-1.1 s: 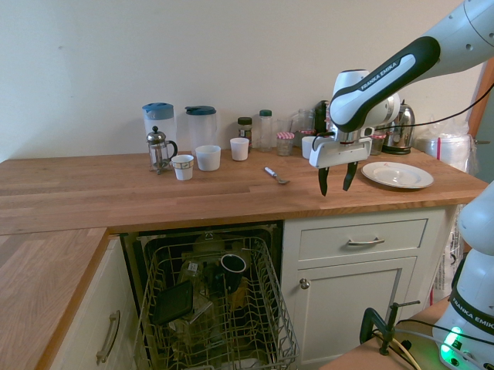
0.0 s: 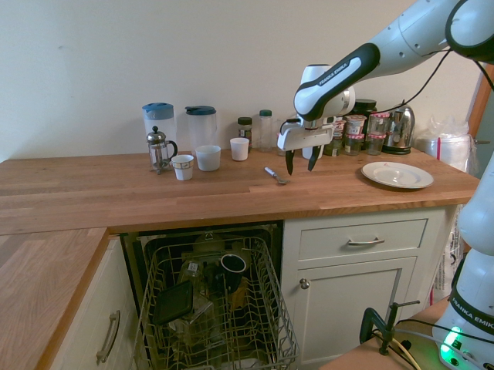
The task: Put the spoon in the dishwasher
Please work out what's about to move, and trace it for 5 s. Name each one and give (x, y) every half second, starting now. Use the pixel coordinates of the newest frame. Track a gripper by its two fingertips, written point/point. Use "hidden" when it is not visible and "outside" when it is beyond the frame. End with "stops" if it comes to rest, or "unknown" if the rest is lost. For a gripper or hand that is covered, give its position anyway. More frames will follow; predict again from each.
metal spoon with white handle: (276, 176) (276, 176) (276, 176) (276, 176) (276, 176) (276, 176) (277, 175) (277, 170) (268, 169) (261, 186) (255, 196)
robot gripper with black fingers: (290, 175)/(310, 171) (279, 178)/(299, 175) (268, 181)/(288, 178) (270, 181)/(286, 179) (273, 181)/(285, 179) (276, 180)/(283, 179) (277, 179)/(280, 179) (277, 173)/(281, 172) (268, 171)/(273, 171) (258, 190)/(264, 190) (252, 198)/(257, 198)

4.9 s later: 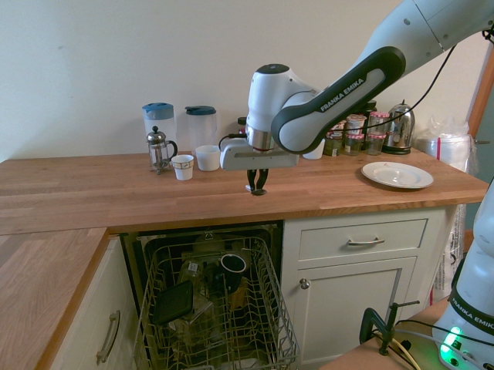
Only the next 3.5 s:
metal spoon with white handle: (256, 190) (248, 233) (248, 264) (248, 293) (249, 318) (249, 326) (244, 336) (239, 345)
robot gripper with black fingers: (253, 193)/(259, 193) (245, 233)/(251, 232) (246, 263)/(251, 262) (247, 293)/(252, 292) (248, 317)/(254, 316) (246, 324)/(257, 322) (237, 324)/(264, 319) (231, 323)/(268, 316)

